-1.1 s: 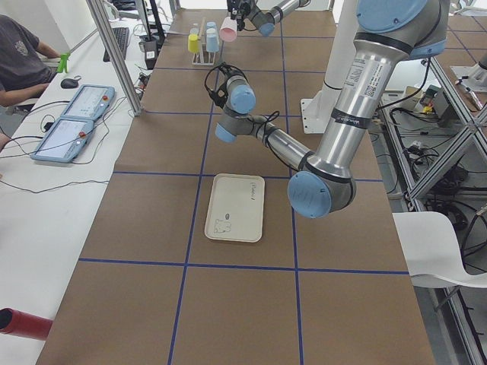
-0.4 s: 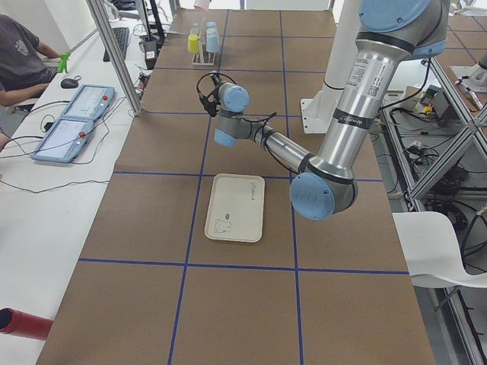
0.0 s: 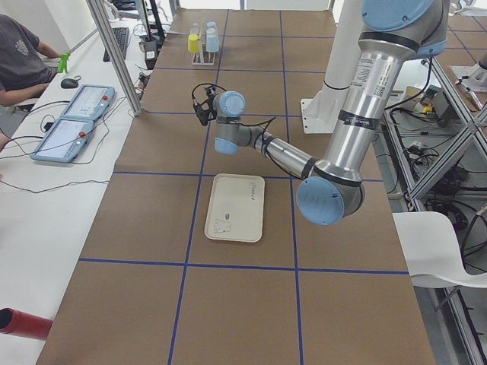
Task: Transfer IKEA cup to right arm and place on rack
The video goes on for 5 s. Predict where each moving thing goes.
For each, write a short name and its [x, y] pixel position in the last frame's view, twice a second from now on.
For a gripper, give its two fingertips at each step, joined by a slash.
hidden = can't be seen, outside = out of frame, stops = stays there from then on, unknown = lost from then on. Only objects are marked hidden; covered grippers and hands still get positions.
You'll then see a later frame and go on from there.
pink cup: hidden hidden hidden [189, 14] [190, 17] [192, 21] [193, 24] [194, 27] stops
robot's left gripper: [217, 114]/[208, 95] [203, 137]/[197, 116] [194, 148]/[189, 127] [192, 153]/[188, 132] [192, 152]/[188, 132] [193, 152]/[189, 131] [193, 150]/[189, 129] [193, 150]/[189, 129] [192, 150]/[188, 129] [185, 164]/[185, 144] [187, 203]/[193, 182]
robot's right gripper: outside outside outside [191, 13]/[193, 9] [192, 17]/[194, 13] [194, 21]/[196, 17] [196, 24]/[197, 20] [196, 27]/[198, 22] [195, 27]/[198, 21] [193, 22]/[195, 16] [203, 12]/[206, 7]

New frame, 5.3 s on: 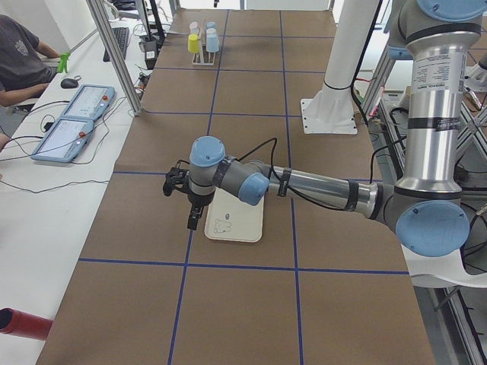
robot's left gripper: [193, 227]/[201, 204] [205, 242]/[210, 217] [217, 253]/[221, 227] [221, 257]/[224, 230] [222, 257]/[226, 230] [221, 252]/[225, 225] [222, 252]/[226, 225] [231, 258]/[233, 231] [231, 257]/[233, 229] [231, 254]/[233, 227] [227, 253]/[229, 225]
robot's right gripper: [216, 9]/[218, 4] [231, 10]/[232, 5] [235, 11]/[235, 5] [235, 14]/[234, 8] [236, 19]/[235, 12] [235, 18]/[235, 12] [237, 13]/[238, 8] [237, 8]/[238, 4] stops

